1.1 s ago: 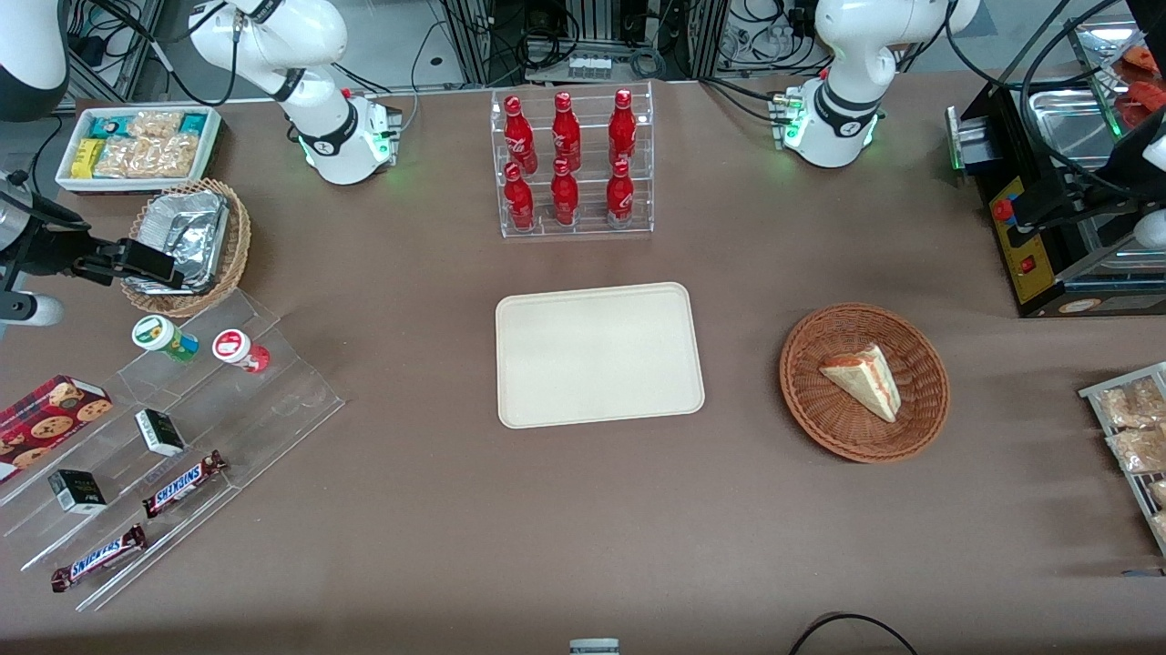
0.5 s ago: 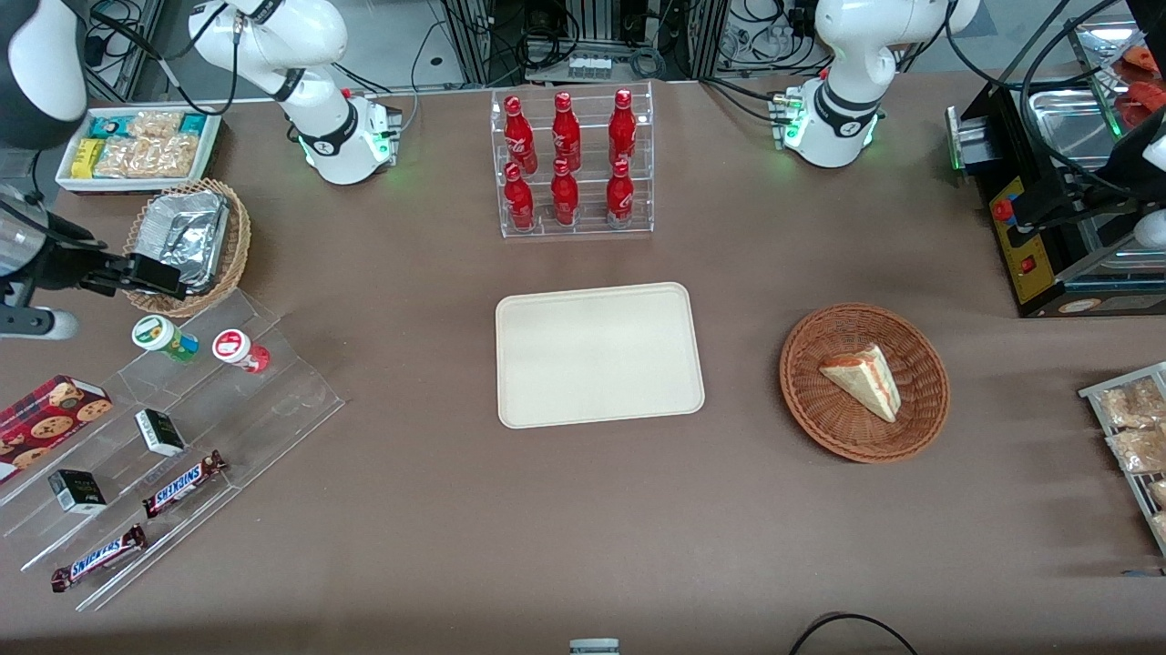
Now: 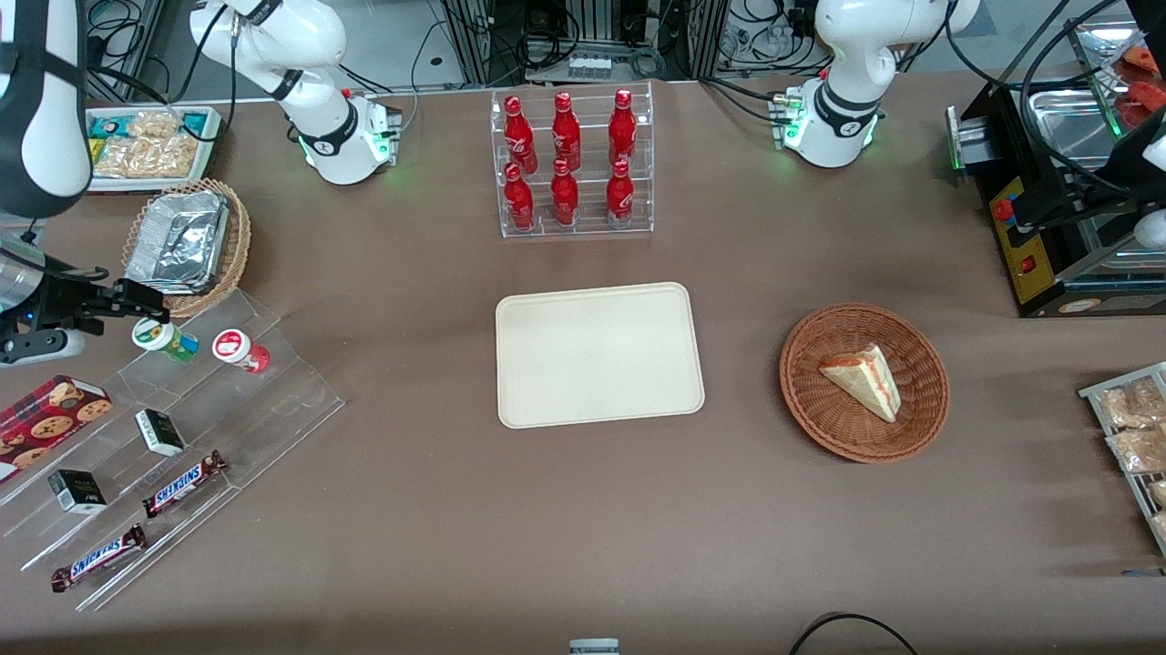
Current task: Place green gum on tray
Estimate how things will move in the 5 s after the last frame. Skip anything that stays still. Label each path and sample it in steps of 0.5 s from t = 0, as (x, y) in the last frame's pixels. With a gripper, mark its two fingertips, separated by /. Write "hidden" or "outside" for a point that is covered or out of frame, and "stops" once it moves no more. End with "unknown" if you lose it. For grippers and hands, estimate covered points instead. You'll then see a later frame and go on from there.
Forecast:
green gum canister with white lid: (164, 337) (164, 337) (164, 337) (164, 337) (164, 337) (164, 337) (166, 338) (170, 337) (236, 330) (334, 319) hidden
gripper: (107, 328)/(168, 318) (112, 349)/(168, 323) (125, 351)/(177, 321) (123, 352)/(176, 322) (132, 349)/(183, 320) (130, 349)/(181, 320) (143, 347)/(176, 329) (141, 349)/(174, 329) (180, 335)/(216, 314) (292, 318)/(329, 303) (414, 310)/(452, 303)

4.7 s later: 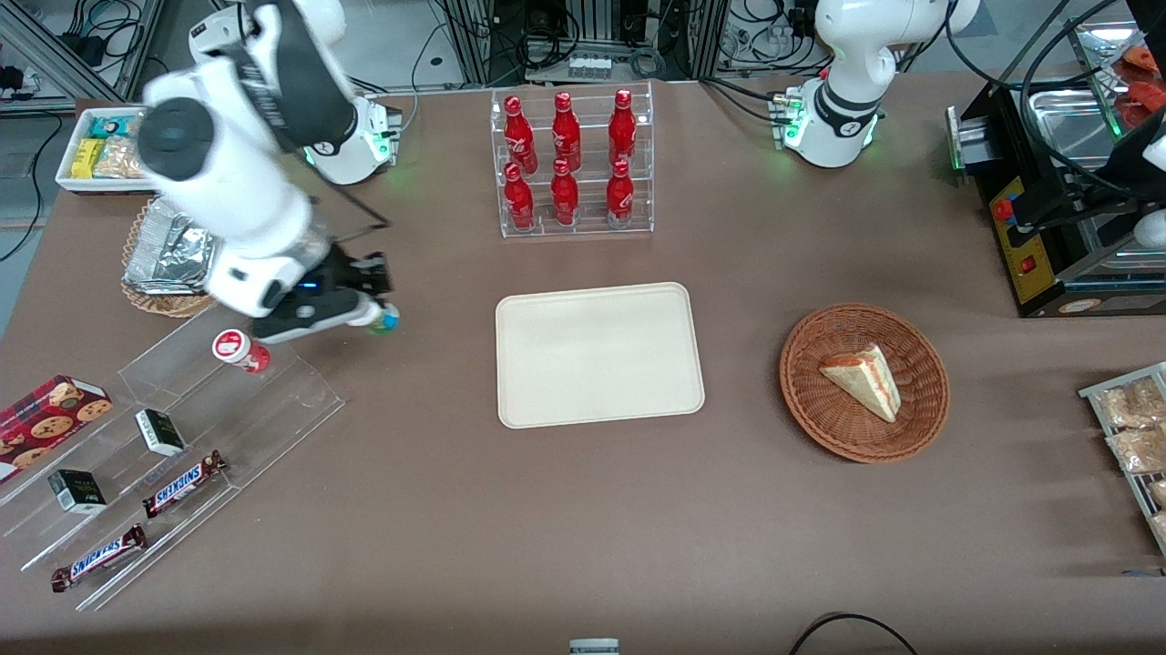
green gum canister with white lid: (373, 315) hidden hidden hidden hidden hidden hidden hidden (599, 331) stops
gripper: (341, 315)/(379, 303) (467, 307)/(504, 304) (559, 310)/(592, 312) (575, 328)/(607, 330) (587, 326)/(617, 328) (586, 328)/(616, 331) (578, 329)/(619, 333) (553, 329)/(604, 337) (457, 307)/(515, 314) (293, 293)/(356, 292) (167, 302)/(230, 299)

